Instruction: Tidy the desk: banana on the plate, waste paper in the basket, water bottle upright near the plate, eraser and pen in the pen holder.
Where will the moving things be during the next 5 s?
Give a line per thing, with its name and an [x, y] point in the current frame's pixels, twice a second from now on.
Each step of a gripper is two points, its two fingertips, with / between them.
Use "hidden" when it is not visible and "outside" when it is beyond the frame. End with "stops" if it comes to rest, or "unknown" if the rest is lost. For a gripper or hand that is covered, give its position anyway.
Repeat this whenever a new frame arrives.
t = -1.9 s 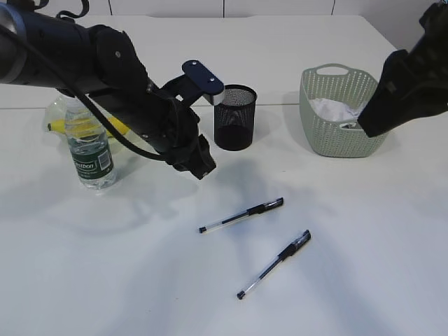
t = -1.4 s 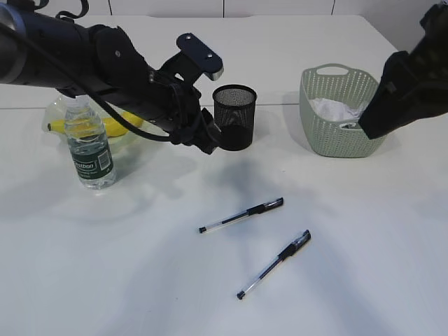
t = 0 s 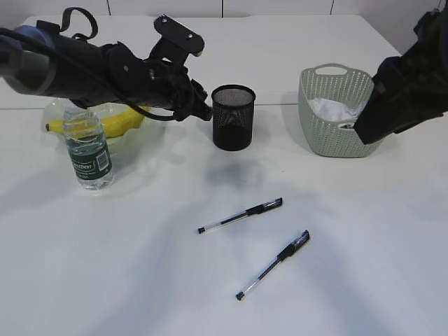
small eraser: hidden hidden hidden hidden hidden [239, 100] [240, 101] [241, 100] [240, 107] [234, 124] hidden
robot's left gripper: [196, 92]/[205, 98] [204, 85]/[214, 90] [212, 77]/[222, 81] [214, 76]/[224, 79] [217, 68]/[228, 70] [228, 82]/[237, 84] [232, 82]/[241, 84] [233, 85]/[242, 87] [233, 87]/[245, 89] [233, 88]/[246, 91] [236, 85]/[248, 89]

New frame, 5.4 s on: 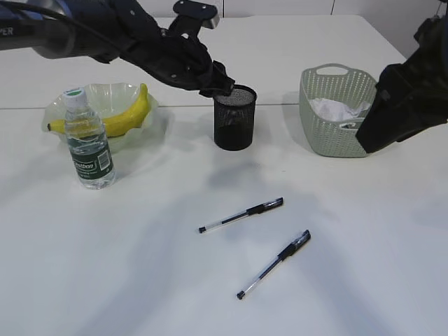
robot's left gripper: [219, 84]/[231, 89] [203, 74]/[214, 81] [171, 88]/[183, 95] [137, 92]/[151, 100] [113, 75]/[129, 82] [71, 79]/[89, 87] [30, 127]/[50, 136] [100, 144]/[115, 154] [156, 182]/[165, 196] [193, 185]/[201, 199] [222, 185]/[231, 197]
robot's right gripper: [366, 143]/[391, 134] [367, 143]/[391, 133] [367, 144]/[391, 133] [364, 144]/[387, 133] [384, 123]/[407, 112] [387, 120]/[410, 108] stops

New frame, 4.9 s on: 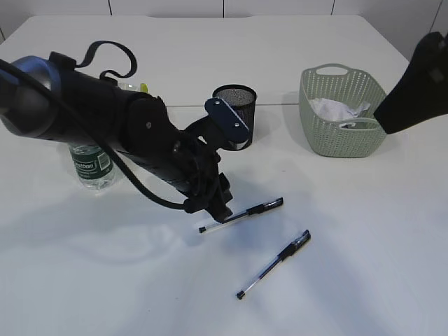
black and clear gel pen: [242, 215] [242, 215] [242, 215] [242, 215] [242, 215] [242, 215] [242, 215] [242, 215] [242, 212] [244, 188] [227, 172]
robot's left gripper: [218, 188]/[226, 200] [250, 188]/[259, 199] [230, 182]/[244, 203] [234, 189]/[248, 209] [241, 197]/[255, 216] [248, 198]/[260, 215] [250, 203]/[258, 213] [253, 209]/[255, 212] [254, 208]/[255, 209] [260, 182]/[261, 183] [240, 161]/[241, 162]
robot's right gripper: [387, 121]/[409, 109] [387, 121]/[409, 109] [387, 121]/[409, 109] [384, 121]/[406, 109] [384, 121]/[406, 109] [384, 121]/[406, 109] [384, 121]/[406, 109] [384, 121]/[406, 109] [384, 121]/[406, 109] [388, 118]/[410, 106] [396, 111]/[419, 99]

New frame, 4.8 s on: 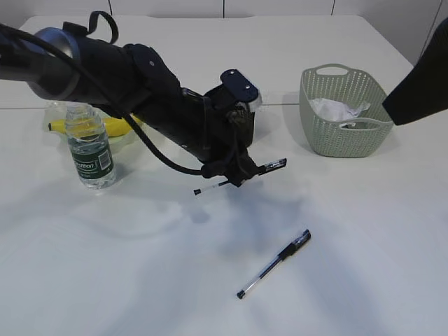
black and clear gel pen: [241, 176] [214, 166] [208, 134] [202, 103] [195, 71] [197, 70] [199, 68] [202, 66] [204, 68] [212, 70] [222, 72]
robot's left gripper: [253, 170]/[254, 171] [226, 158]/[228, 159] [216, 108]/[218, 110] [211, 71]/[213, 72] [203, 56]/[204, 57] [204, 49]/[206, 50] [207, 49]/[209, 50] [209, 49]/[211, 50] [213, 49]/[215, 50] [218, 46]/[220, 47] [218, 46]/[220, 47]
robot's right gripper: [396, 111]/[419, 99] [388, 101]/[412, 90] [371, 69]/[396, 61] [315, 63]/[339, 59] [297, 42]/[320, 48] [284, 57]/[306, 62] [255, 62]/[276, 67] [244, 51]/[265, 56] [230, 42]/[250, 48] [222, 33]/[242, 40] [222, 30]/[236, 35]

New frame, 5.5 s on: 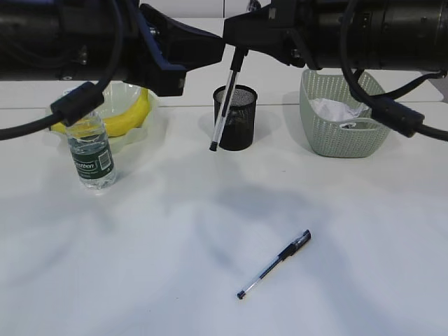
black and clear gel pen: [234, 74] [240, 73] [248, 71] [258, 67] [249, 65] [233, 62] [229, 65] [229, 73] [226, 102] [225, 111] [225, 111]
robot's left gripper: [219, 45]/[219, 45] [210, 45]/[210, 45] [187, 42]/[206, 54] [163, 41]/[189, 56] [149, 55]/[175, 70] [145, 55]/[171, 70] [144, 55]/[170, 70] [143, 55]/[170, 70] [143, 55]/[169, 70] [144, 99]/[165, 122] [131, 135]/[146, 162]
robot's right gripper: [225, 33]/[229, 34] [224, 33]/[228, 34] [241, 37]/[245, 37] [248, 39]/[252, 37] [232, 45]/[236, 43] [215, 39]/[218, 37] [213, 46]/[216, 44] [214, 50]/[219, 48] [210, 53]/[224, 45] [211, 17]/[228, 8] [221, 4]/outside

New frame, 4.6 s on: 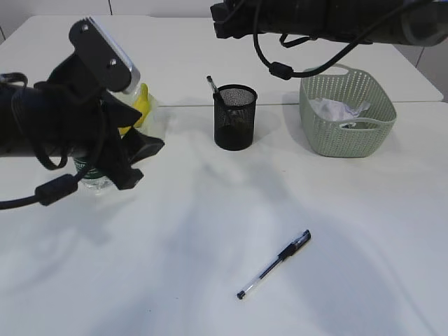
robot's left gripper: [141, 118]/[160, 141] [133, 143]/[147, 169] [173, 174]/[183, 204] [205, 214]/[209, 247] [229, 180]/[230, 209] [229, 167]/[224, 193] [247, 148]/[241, 173] [245, 125]/[242, 147] [253, 149]/[260, 168] [274, 158]/[290, 169] [249, 152]/[266, 148]
robot's right gripper: [213, 14]/[229, 5] [224, 6]/outside [244, 8]/outside [263, 9]/outside [266, 0]/outside [268, 13]/outside [272, 6]/outside [273, 15]/[292, 0] stops

